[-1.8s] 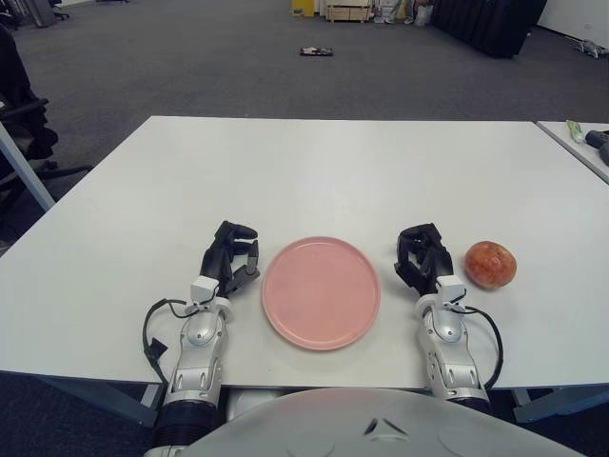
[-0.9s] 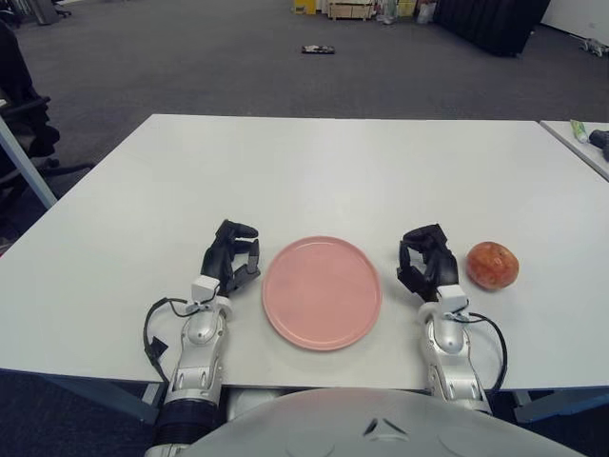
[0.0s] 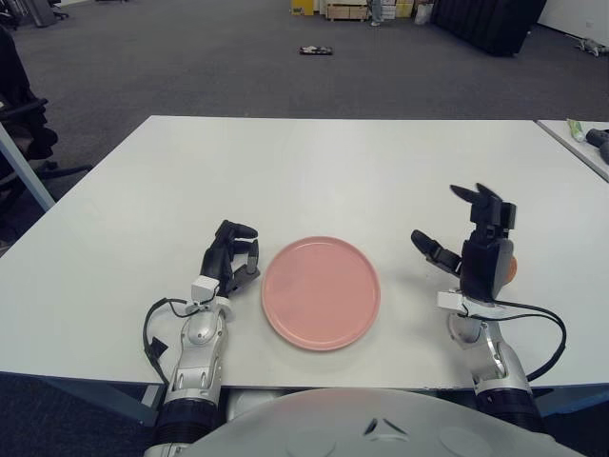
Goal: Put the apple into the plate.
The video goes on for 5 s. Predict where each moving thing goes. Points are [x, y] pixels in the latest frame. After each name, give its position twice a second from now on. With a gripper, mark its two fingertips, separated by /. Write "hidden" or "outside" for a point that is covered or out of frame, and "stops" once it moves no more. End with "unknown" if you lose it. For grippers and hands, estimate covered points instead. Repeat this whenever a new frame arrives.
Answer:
red apple: [490, 265] [490, 265] [490, 265] [490, 265] [490, 265] [489, 264] [489, 265] [491, 267] [495, 270] [505, 275] [507, 274]
right gripper: [413, 233]/[450, 187] [432, 234]/[497, 182] [442, 236]/[522, 184] [438, 243]/[515, 196] [438, 248]/[509, 206] [440, 250]/[508, 212] [444, 256]/[503, 223] [451, 262]/[496, 235] [462, 267]/[500, 243] [480, 267]/[505, 246] [486, 265]/[504, 250]

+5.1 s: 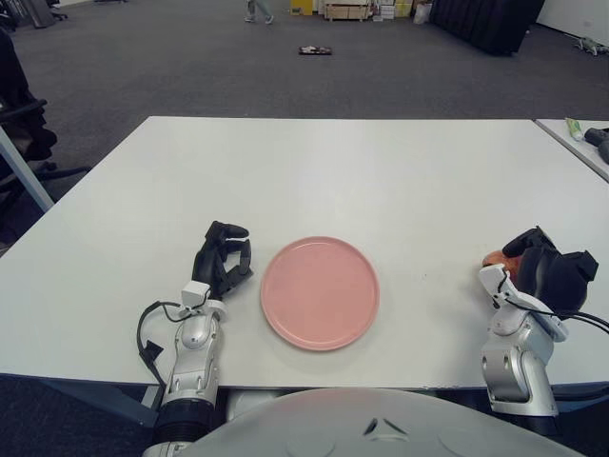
red apple: [507, 273] [501, 260] [490, 248] [485, 240] [480, 234] [480, 235] [477, 233] [472, 224] [475, 220] [485, 221] [493, 222]
right gripper: [487, 265]/[503, 251] [487, 259]/[503, 246] [490, 254]/[506, 241] [483, 255]/[525, 230] [472, 256]/[536, 219] [450, 254]/[513, 209] [433, 246]/[493, 198] [422, 231]/[480, 184] [439, 225]/[500, 186] [451, 226]/[520, 200] [462, 227]/[536, 212]

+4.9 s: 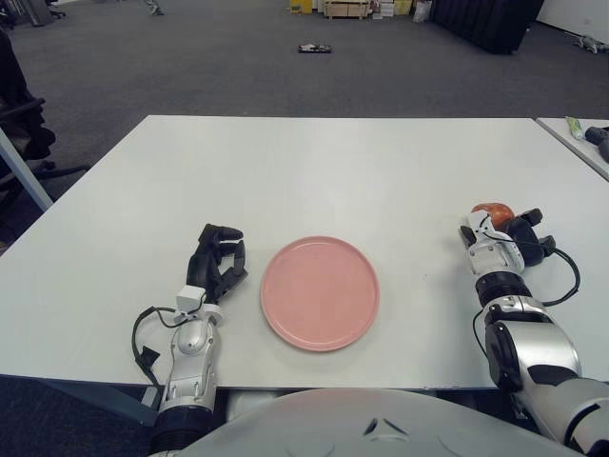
red apple: [493, 222] [494, 221] [495, 220] [496, 221] [497, 220] [498, 217] [487, 210] [456, 199] [426, 188] [381, 195] [337, 227]
right gripper: [462, 228]/[536, 211] [464, 225]/[536, 213] [466, 219]/[523, 209] [468, 217]/[513, 206] [469, 218]/[512, 205] [470, 214]/[514, 202] [459, 210]/[501, 194] [431, 206]/[467, 178] [402, 203]/[433, 163] [364, 218]/[380, 167] [332, 257]/[325, 202]

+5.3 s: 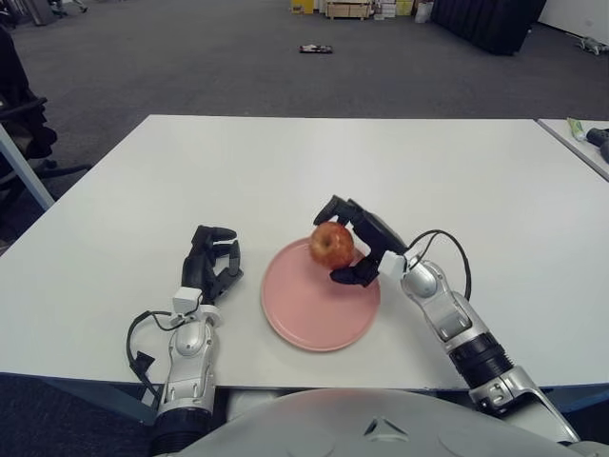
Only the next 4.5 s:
red apple: [332, 246] [331, 265] [332, 270] [335, 269] [338, 266] stops
right gripper: [331, 276]/[315, 223] [334, 295]/[311, 247] [337, 300]/[313, 251] [344, 292]/[323, 232] [352, 281]/[334, 208] [361, 270]/[346, 184] [387, 250]/[379, 195] [414, 231]/[411, 205] [411, 230]/[410, 219] [399, 235]/[398, 228]

